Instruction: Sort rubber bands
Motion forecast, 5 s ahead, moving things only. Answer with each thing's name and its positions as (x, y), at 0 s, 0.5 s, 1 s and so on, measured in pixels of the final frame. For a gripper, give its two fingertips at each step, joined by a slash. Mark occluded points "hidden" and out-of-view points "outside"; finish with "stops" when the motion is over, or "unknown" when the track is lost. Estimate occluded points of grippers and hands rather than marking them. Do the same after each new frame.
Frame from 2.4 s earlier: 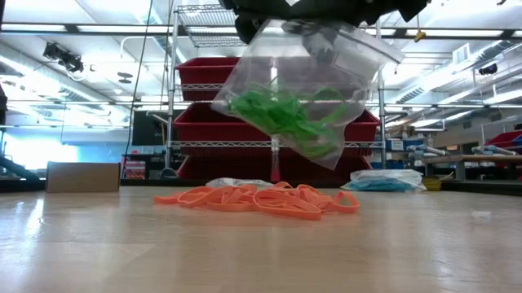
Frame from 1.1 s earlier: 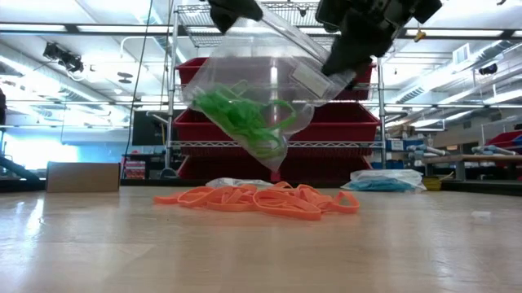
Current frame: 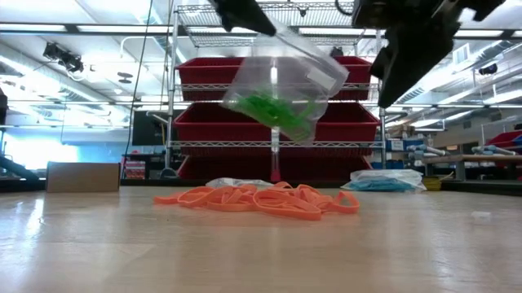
clear zip bag of green rubber bands: (284, 88) (314, 123) (344, 158) (348, 170) (352, 180) stops
robot's left gripper: (275, 32)/(275, 32) (316, 70)/(316, 70) (330, 122)/(332, 120) (317, 112)/(326, 109) (311, 98)/(315, 89) (339, 131)/(337, 122) (333, 166)/(331, 160) (322, 129)/(326, 121) (228, 98)/(230, 89) (196, 134)/(200, 126) (197, 132)/(201, 125)
robot's right gripper: (383, 105)/(383, 105) (407, 84)/(407, 84) (422, 66)/(422, 66) (421, 64)/(421, 64) (415, 65)/(415, 65) (437, 89)/(437, 89) (415, 90)/(415, 90) (392, 87)/(392, 87) (356, 104)/(356, 104) (316, 101)/(318, 102) (288, 117)/(292, 120)

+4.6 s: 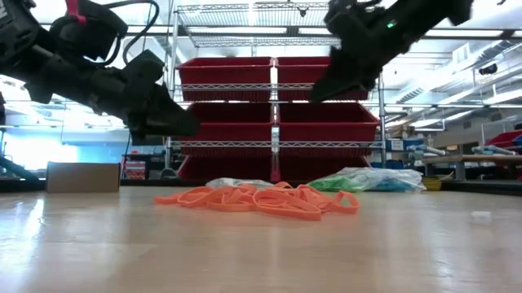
empty clear zip bag: (240, 184) (240, 184) (240, 184) (240, 184) (240, 184) (248, 184) (256, 183) (264, 183) stops
robot's left gripper: (196, 133)/(200, 126) (197, 132)/(201, 124) (198, 131)/(201, 123) (198, 132)/(201, 124) (199, 130)/(202, 121) (200, 126)/(203, 116) (190, 140)/(195, 138) (197, 145)/(201, 148) (221, 151)/(220, 159) (239, 172)/(235, 183) (239, 173)/(233, 184)
robot's right gripper: (308, 99)/(310, 101) (280, 129)/(285, 132) (244, 152)/(249, 152) (242, 159)/(247, 161) (249, 169)/(255, 171) (263, 184)/(267, 184) (285, 192)/(285, 192) (310, 188)/(310, 188) (290, 125)/(290, 125) (296, 108)/(296, 108) (297, 105)/(297, 105)

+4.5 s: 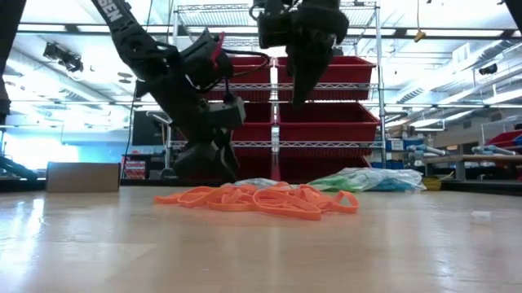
empty clear zip bag: (263, 185) (263, 185) (264, 185) (265, 185) (266, 185) (270, 184) (273, 183) (275, 183) (277, 183) (279, 179) (272, 138)
robot's left gripper: (239, 172)/(235, 183) (239, 173)/(233, 184) (239, 176)/(233, 187) (248, 170)/(243, 180) (245, 174)/(240, 183) (247, 182)/(242, 192) (256, 175)/(251, 184) (263, 171)/(258, 180) (270, 183)/(266, 192) (261, 187)/(260, 187) (239, 134)/(239, 134)
robot's right gripper: (296, 108)/(296, 108) (297, 105)/(297, 105) (294, 103)/(294, 103) (289, 108)/(290, 108) (311, 164)/(311, 164) (305, 178)/(305, 178) (308, 190)/(308, 190) (306, 189)/(306, 189) (307, 191)/(307, 191) (305, 186)/(305, 186) (295, 100)/(295, 101)

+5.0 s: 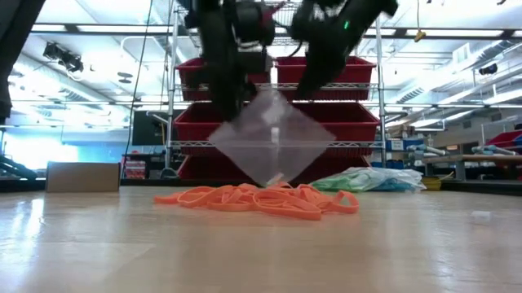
empty clear zip bag: (272, 138) (265, 130) (259, 122) (252, 116) (244, 116) (240, 113) (243, 105) (247, 97) (252, 88) (256, 125) (276, 120)
robot's left gripper: (239, 134)/(239, 134) (230, 98)/(230, 98) (220, 104)/(220, 104) (219, 95)/(219, 95) (212, 92)/(212, 92) (213, 80)/(213, 80) (219, 76)/(219, 76) (225, 76)/(225, 75) (247, 59)/(244, 49) (238, 64)/(235, 55) (246, 52)/(241, 47)
robot's right gripper: (295, 100)/(295, 101) (267, 15)/(264, 15) (250, 13)/(248, 15) (235, 34)/(233, 34) (235, 47)/(232, 46) (241, 56)/(238, 53) (253, 64)/(252, 64) (260, 69)/(260, 69) (267, 71)/(267, 71) (268, 71)/(268, 71) (286, 60)/(286, 60)

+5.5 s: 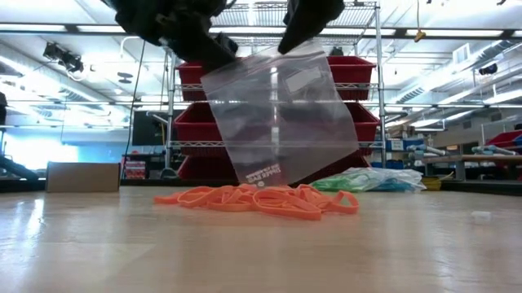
empty clear zip bag: (278, 115) (277, 114) (279, 113) (288, 110) (289, 114) (285, 123) (277, 126) (253, 112) (237, 109) (239, 109) (238, 99)
robot's left gripper: (244, 69)/(235, 64) (254, 57)/(238, 46) (251, 65)/(232, 52) (227, 101)/(207, 96) (244, 85)/(229, 82) (229, 116)/(217, 113) (223, 116)/(223, 116) (207, 99)/(207, 99) (196, 81)/(196, 81) (205, 79)/(205, 79) (211, 79)/(211, 79)
robot's right gripper: (282, 50)/(282, 50) (277, 51)/(277, 51) (273, 47)/(273, 47) (273, 45)/(273, 45) (265, 36)/(265, 36) (261, 34)/(261, 34) (275, 47)/(275, 47) (258, 37)/(258, 41) (241, 21)/(245, 34) (228, 33)/(236, 50) (229, 45)/(240, 64)

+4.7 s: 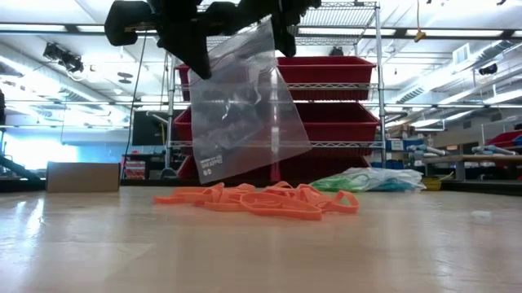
empty clear zip bag: (243, 107) (235, 94) (229, 85) (234, 93) (235, 101) (226, 103) (218, 98) (217, 95) (218, 93) stops
robot's left gripper: (208, 78)/(208, 78) (211, 80)/(211, 80) (222, 44)/(222, 44) (199, 37)/(199, 37) (204, 51)/(204, 51) (214, 45)/(214, 45) (193, 53)/(193, 53) (186, 55)/(186, 55) (186, 52)/(186, 52) (193, 38)/(193, 38) (195, 35)/(195, 35)
robot's right gripper: (226, 34)/(235, 54) (232, 49)/(242, 67) (245, 67)/(252, 77) (253, 79)/(254, 80) (238, 64)/(238, 64) (252, 78)/(252, 78) (248, 59)/(250, 61) (246, 13)/(248, 23) outside (227, 16)/(226, 26) (241, 43)/(240, 49)

